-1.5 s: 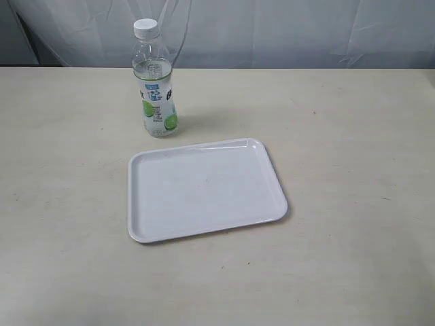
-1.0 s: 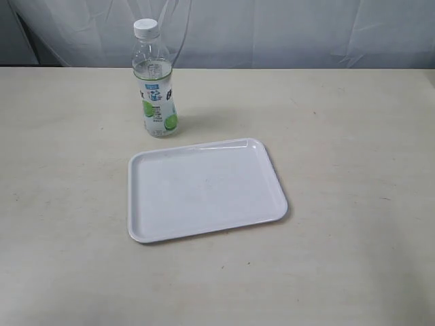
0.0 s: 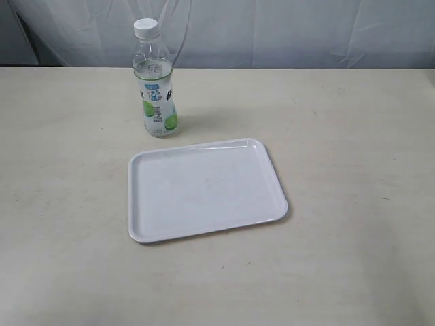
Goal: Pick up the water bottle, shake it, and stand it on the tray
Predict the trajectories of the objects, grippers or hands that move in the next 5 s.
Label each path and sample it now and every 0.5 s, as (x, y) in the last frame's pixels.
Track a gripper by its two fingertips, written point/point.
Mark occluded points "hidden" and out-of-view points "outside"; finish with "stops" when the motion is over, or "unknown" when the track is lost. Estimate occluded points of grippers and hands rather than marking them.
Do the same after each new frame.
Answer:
clear water bottle with white cap: (155, 80) (155, 80) (155, 80) (155, 80) (155, 80) (155, 80) (155, 80) (155, 80) (155, 80) (144, 32) (133, 26)
robot's right gripper: outside outside (242, 39)/(259, 29) (158, 60)/(204, 26) (139, 44)/(191, 25) (119, 36)/(171, 18) (112, 40)/(161, 22) (120, 62)/(166, 48) (125, 73)/(165, 60) (133, 75)/(166, 61) (84, 8)/outside

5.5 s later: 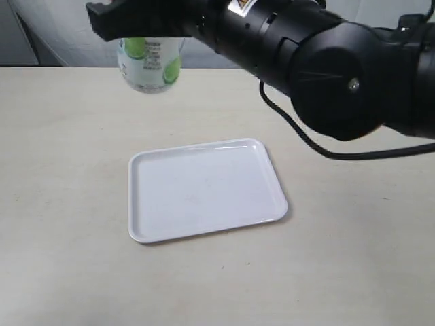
clear water bottle with white cap: (141, 15) (131, 23) (168, 42) (205, 61) (215, 88) (186, 130) (177, 140) stops
robot's right gripper: outside outside (82, 144)/(128, 105) (84, 132)/(132, 95) (166, 82)/(215, 67) (152, 125)/(194, 111) (149, 139)/(189, 123) (127, 128)/(189, 99) (119, 53)/(197, 12) outside (288, 85)/(288, 85)

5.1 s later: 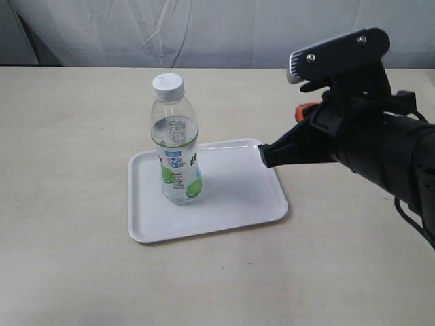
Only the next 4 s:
robot's right gripper: (300, 111)/(300, 111) (322, 106)/(322, 106) outside outside outside outside stops

